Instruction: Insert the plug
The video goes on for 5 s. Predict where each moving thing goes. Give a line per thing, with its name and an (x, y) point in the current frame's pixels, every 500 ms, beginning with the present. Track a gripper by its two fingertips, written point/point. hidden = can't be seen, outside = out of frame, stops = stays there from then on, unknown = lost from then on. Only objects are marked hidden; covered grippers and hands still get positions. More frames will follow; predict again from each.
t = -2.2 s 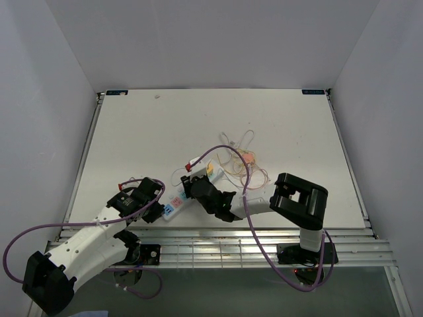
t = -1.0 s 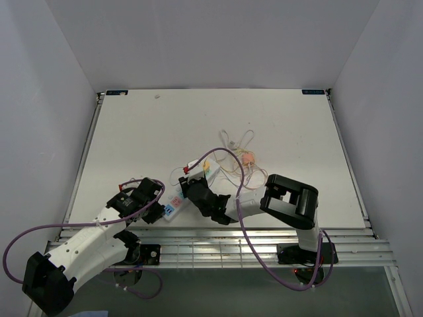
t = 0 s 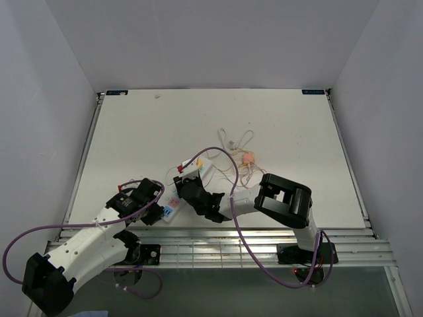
white power strip: (187, 189) (181, 188) (178, 190) (178, 190) (188, 176) (191, 170) stops
yellow charger plug: (198, 163) (189, 160) (184, 160) (188, 162) (200, 150) hidden hidden (208, 145) stops
robot's left gripper: (159, 217)/(162, 214) (158, 219)/(162, 214) (155, 221)/(163, 213) (155, 214)/(165, 203) (150, 210)/(163, 196) (149, 210)/(163, 194) (153, 208)/(169, 192) (171, 209)/(188, 196) (164, 206)/(181, 192) (153, 199)/(168, 184) (149, 193)/(164, 177)
robot's right gripper: (178, 183)/(188, 178) (172, 183)/(182, 178) (169, 185)/(179, 180) (171, 186)/(180, 181) (182, 167)/(192, 164) (188, 165)/(207, 159) (192, 170)/(211, 160) (260, 169)/(280, 170) (254, 160)/(274, 161) (241, 153)/(260, 151) (245, 162)/(263, 159)

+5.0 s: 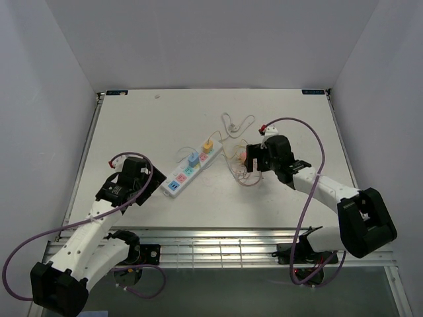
pink charger plug: (245, 158) (245, 158) (245, 158) (270, 168) (303, 181) (314, 193) (298, 197) (281, 200) hidden hidden (252, 194)
robot's left gripper: (149, 193)/(164, 177) (151, 196)/(166, 180) (149, 196)/(165, 180) (152, 193)/(167, 178) (159, 183)/(175, 169) (177, 177)/(191, 168) (228, 182)/(244, 183) (238, 166)/(256, 169) (256, 179)/(276, 191) (258, 166)/(258, 166) (252, 177)/(252, 177)
robot's right gripper: (245, 162)/(263, 159) (250, 169)/(267, 161) (256, 160)/(256, 160) (291, 116)/(291, 116) (382, 46)/(382, 46) (305, 74)/(305, 74) (293, 86)/(293, 86) (283, 101)/(283, 101) (280, 110)/(280, 110) (278, 111)/(278, 110) (272, 107)/(290, 104)

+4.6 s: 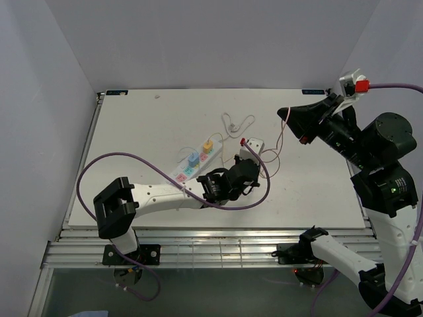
pink charger plug: hidden (252, 194) (226, 188) (207, 191) (229, 201) (204, 170) (203, 176) (194, 177) (194, 183) (194, 189) (194, 192)
robot's left gripper: (258, 167)/(258, 167) (249, 176)/(249, 176) (223, 169)/(223, 169) (196, 171)/(196, 171) (228, 184)/(228, 184) (202, 159)/(202, 159) (201, 162)/(201, 162) (188, 161)/(188, 161) (187, 168)/(187, 168) (190, 175)/(190, 175) (190, 177)/(190, 177)
robot's right gripper: (279, 109)/(279, 109) (264, 119)/(287, 114) (273, 156)/(295, 148) (253, 190)/(261, 167) (251, 158)/(265, 144) (254, 200)/(263, 184) (256, 173)/(272, 165) (247, 171)/(264, 168) (225, 198)/(231, 176) (193, 204)/(196, 179) (191, 204)/(196, 179)

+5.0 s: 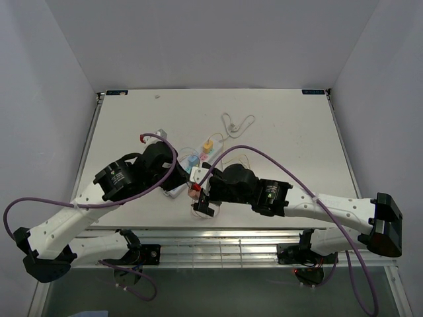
pink charger plug: (194, 192) (195, 191) (195, 190) (208, 184) (230, 173) (321, 116) hidden (214, 165) (188, 167) (179, 170) (178, 170)
robot's left gripper: (190, 177)/(190, 177) (192, 178)/(192, 178) (194, 177)/(194, 177) (196, 178)/(196, 178) (197, 176)/(219, 170) (200, 171)/(221, 165) (181, 181)/(203, 172) (156, 194)/(172, 180) (158, 190)/(165, 182) (159, 189)/(164, 183) (160, 188)/(164, 184)
robot's right gripper: (191, 204)/(196, 179) (189, 200)/(194, 178) (189, 200)/(194, 179) (191, 196)/(194, 184) (214, 182)/(221, 172) (332, 102)/(349, 104) (257, 138)/(268, 136) (205, 168)/(211, 160) (179, 170)/(183, 161) (170, 176)/(174, 167) (170, 177)/(174, 168)

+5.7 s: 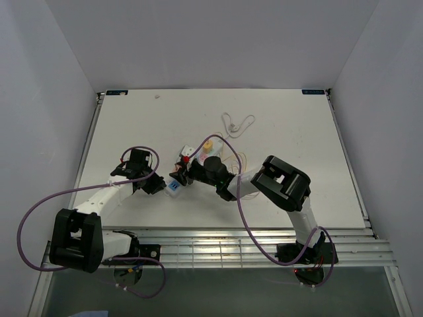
pink charger plug: (178, 169) (179, 170) (180, 170) (180, 170) (181, 171) (183, 172) (183, 173) (182, 173) (181, 173) (185, 177) hidden
robot's right gripper: (169, 173)/(174, 164) (170, 173)/(176, 165) (171, 172)/(177, 164) (171, 171)/(178, 164) (172, 173)/(180, 166) (171, 173)/(179, 166) (174, 176)/(182, 170) (169, 175)/(176, 168) (172, 177)/(179, 170) (176, 179)/(184, 173) (171, 178)/(179, 172)

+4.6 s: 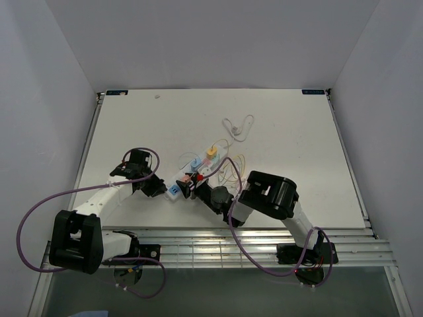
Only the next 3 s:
white power strip: (195, 172) (190, 169) (185, 166) (181, 164) (184, 164) stops
pink charger plug: (186, 179) hidden hidden hidden hidden (172, 172) (172, 172)
blue charger plug: (196, 164) (191, 160) (186, 156) (182, 152) (185, 153) hidden hidden
yellow charger plug: (211, 152) (206, 148) (200, 145) (195, 141) (198, 142) stops
robot's left gripper: (163, 191)/(166, 188) (161, 190)/(164, 187) (161, 189)/(163, 187) (161, 188)/(163, 186) (162, 189)/(165, 186) (155, 176)/(164, 166) (132, 160)/(148, 143)
robot's right gripper: (177, 182)/(185, 175) (170, 178)/(178, 171) (165, 173)/(173, 167) (163, 173)/(170, 167) (165, 175)/(173, 168) (176, 184)/(191, 171) (205, 167)/(226, 156)

